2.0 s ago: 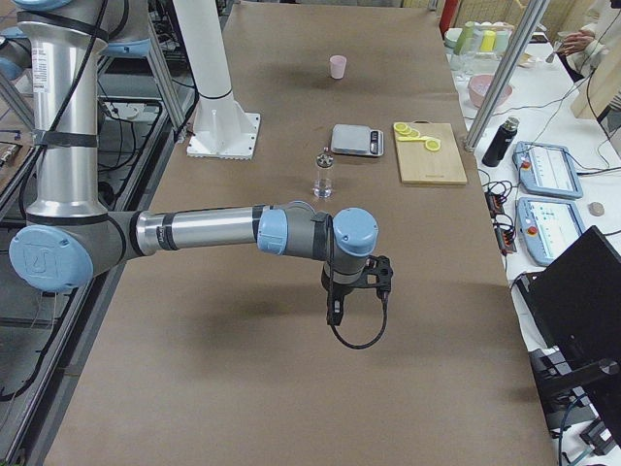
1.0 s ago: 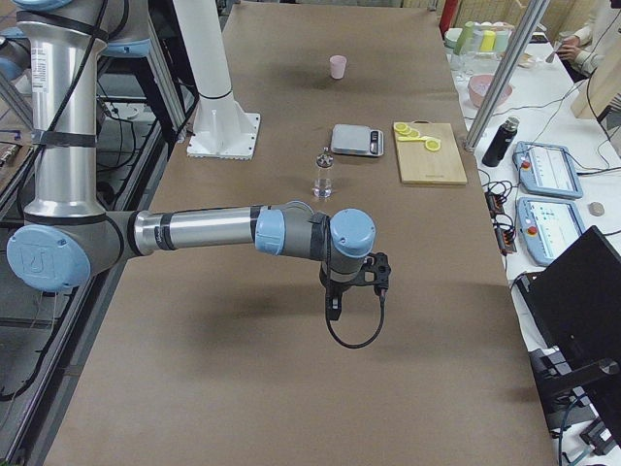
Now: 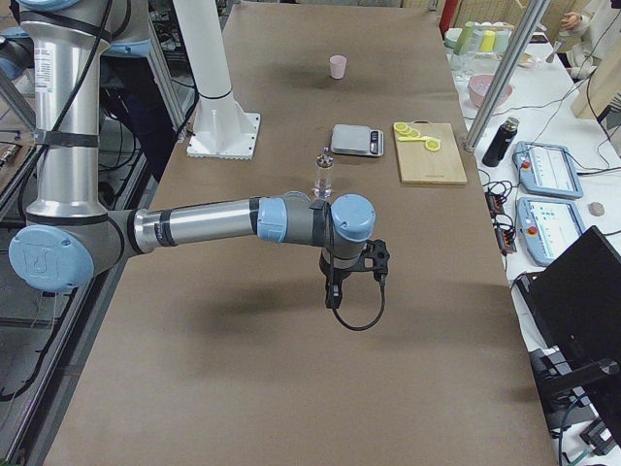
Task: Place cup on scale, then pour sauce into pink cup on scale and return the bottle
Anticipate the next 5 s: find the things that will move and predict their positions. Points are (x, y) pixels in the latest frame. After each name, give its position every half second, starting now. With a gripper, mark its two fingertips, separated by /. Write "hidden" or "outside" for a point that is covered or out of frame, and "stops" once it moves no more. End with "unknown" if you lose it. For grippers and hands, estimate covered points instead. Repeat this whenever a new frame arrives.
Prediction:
pink cup: (338, 67) (338, 67) (338, 67) (338, 67) (338, 67) (338, 67) (338, 67) (338, 67) (340, 78) (343, 90) (345, 102)
robot's left gripper: outside outside outside (363, 3)/(362, 11) (356, 40)/(357, 49) (349, 49)/(350, 58) (342, 54)/(343, 62) (338, 59)/(338, 66) (337, 63)/(337, 63) (347, 58)/(347, 59) (343, 93)/(344, 93)

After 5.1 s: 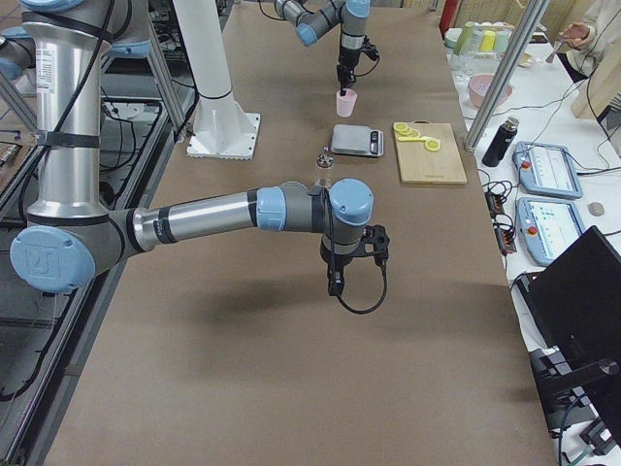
pink cup: (345, 103) hidden hidden hidden hidden hidden hidden hidden (355, 126) stops
robot's left gripper: (343, 97)/(343, 97) (345, 113)/(346, 113) (350, 119)/(351, 120) (351, 123)/(351, 123) (349, 118)/(354, 123) (350, 96)/(359, 104) (350, 76)/(358, 84) (351, 72)/(359, 80) stops
robot's right gripper: (330, 257)/(332, 290) (345, 230)/(351, 261) (353, 216)/(362, 246) (354, 212)/(364, 243) (354, 201)/(365, 231) (349, 164)/(361, 191) (339, 144)/(350, 170) (326, 153)/(336, 178) (322, 155)/(327, 180) (310, 151)/(313, 174) (298, 157)/(302, 178)

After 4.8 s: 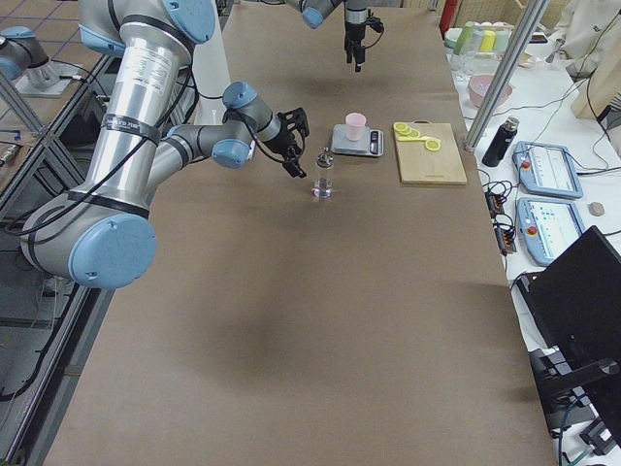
robot's right gripper: (302, 154)/(306, 176) (297, 159)/(302, 179) (300, 160)/(306, 178) (304, 163)/(310, 180) (307, 163)/(314, 179) (310, 165)/(318, 180) (317, 163)/(324, 178) (320, 164)/(328, 179) stops

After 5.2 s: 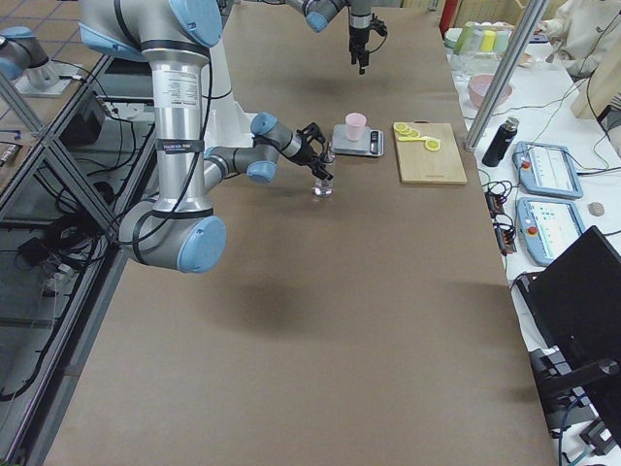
clear glass sauce bottle: (325, 172) (337, 159) (347, 148) (356, 143) (365, 138) (370, 137) (373, 137) (376, 136) (376, 133) (374, 132) (369, 134)
robot's left gripper: (355, 68)/(362, 78) (355, 68)/(362, 77) (365, 56)/(370, 65) (372, 36)/(373, 47) (374, 28)/(373, 40) stops
robot's right gripper: (325, 167)/(331, 180) (336, 156)/(343, 166) (349, 141)/(357, 146) (354, 137)/(364, 136) (362, 137)/(372, 131) (371, 144)/(380, 133) (374, 146)/(382, 133) (375, 142)/(383, 127) (375, 140)/(383, 125) (376, 139)/(383, 123) (372, 143)/(380, 131)

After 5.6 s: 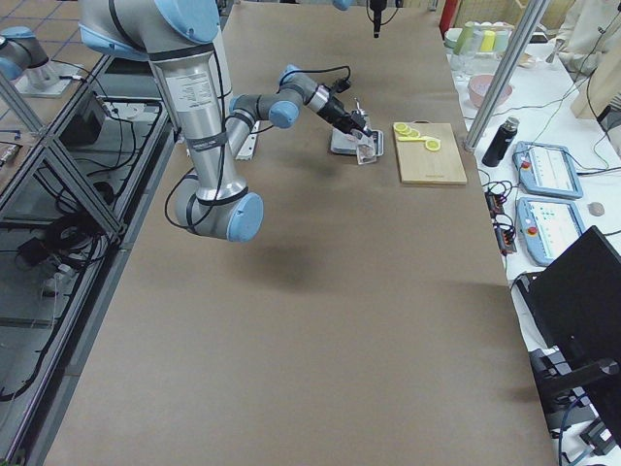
clear glass sauce bottle: (363, 137) (363, 149) (363, 162) (363, 175) (362, 175) (362, 175) (361, 176) stops
robot's right gripper: (362, 139)/(371, 136) (356, 146)/(362, 151) (357, 160)/(362, 170) (363, 172)/(367, 183) (364, 173)/(368, 185) (363, 169)/(367, 181) (361, 170)/(365, 182) (361, 171)/(365, 182) (361, 171)/(365, 183) (358, 166)/(364, 183) (355, 161)/(361, 179)

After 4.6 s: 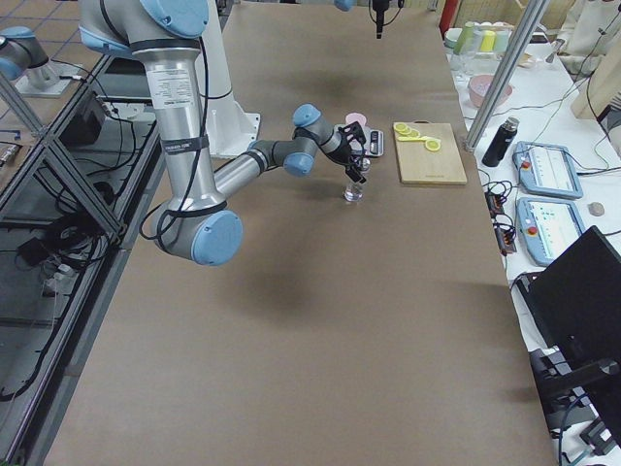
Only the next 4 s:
robot's left gripper: (380, 31)/(379, 42) (380, 31)/(379, 42) (380, 31)/(379, 42) (379, 31)/(379, 42) (380, 30)/(379, 42) (382, 26)/(381, 37) (384, 14)/(385, 25) outside/(378, 8) outside/(367, 5)
robot's right gripper: (358, 165)/(364, 182) (353, 161)/(359, 179) (345, 162)/(350, 180) (344, 148)/(348, 170) (361, 155)/(367, 180) (377, 211)/(383, 242) (364, 263)/(361, 295) (361, 262)/(356, 292) (346, 275)/(339, 305)

